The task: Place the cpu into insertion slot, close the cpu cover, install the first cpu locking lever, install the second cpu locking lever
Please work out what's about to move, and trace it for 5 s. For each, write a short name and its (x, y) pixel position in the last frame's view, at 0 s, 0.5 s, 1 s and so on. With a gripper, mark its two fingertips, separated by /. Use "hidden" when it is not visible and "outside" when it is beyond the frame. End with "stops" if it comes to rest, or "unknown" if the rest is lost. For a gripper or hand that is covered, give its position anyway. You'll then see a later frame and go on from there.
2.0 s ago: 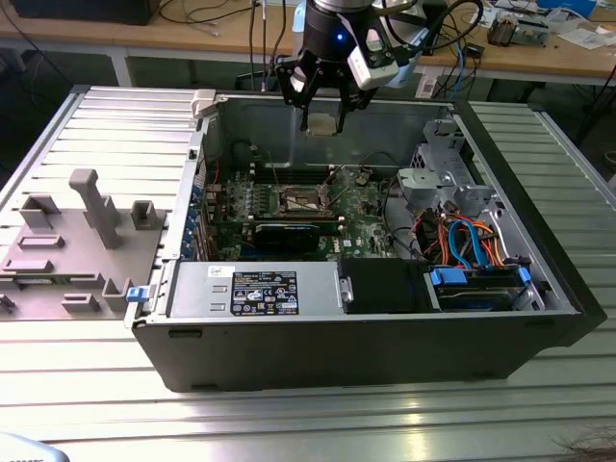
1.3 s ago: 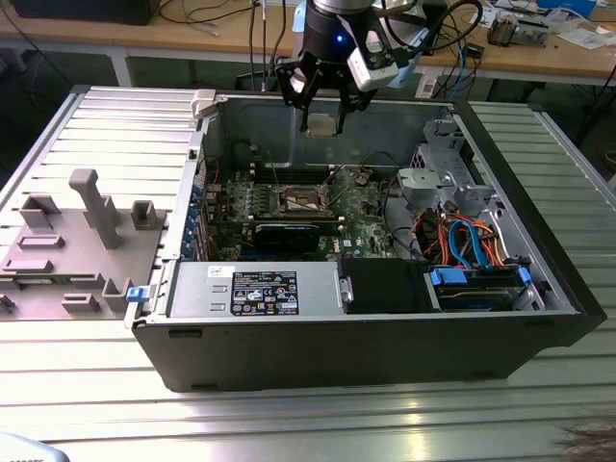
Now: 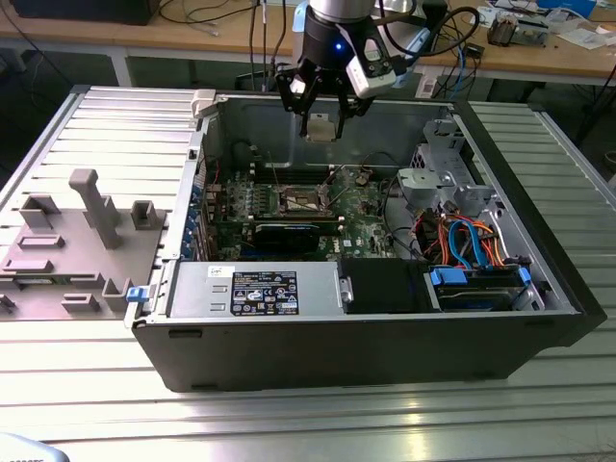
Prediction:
square silver CPU: (321, 131) (321, 134) (321, 135) (321, 136) (320, 138) (320, 140) stops
gripper: (334, 136)/(305, 134) (334, 136)/(305, 134) (334, 140)/(305, 138) (334, 141)/(304, 139) (333, 143)/(304, 141) (333, 143)/(304, 142) (333, 146)/(304, 144) stops

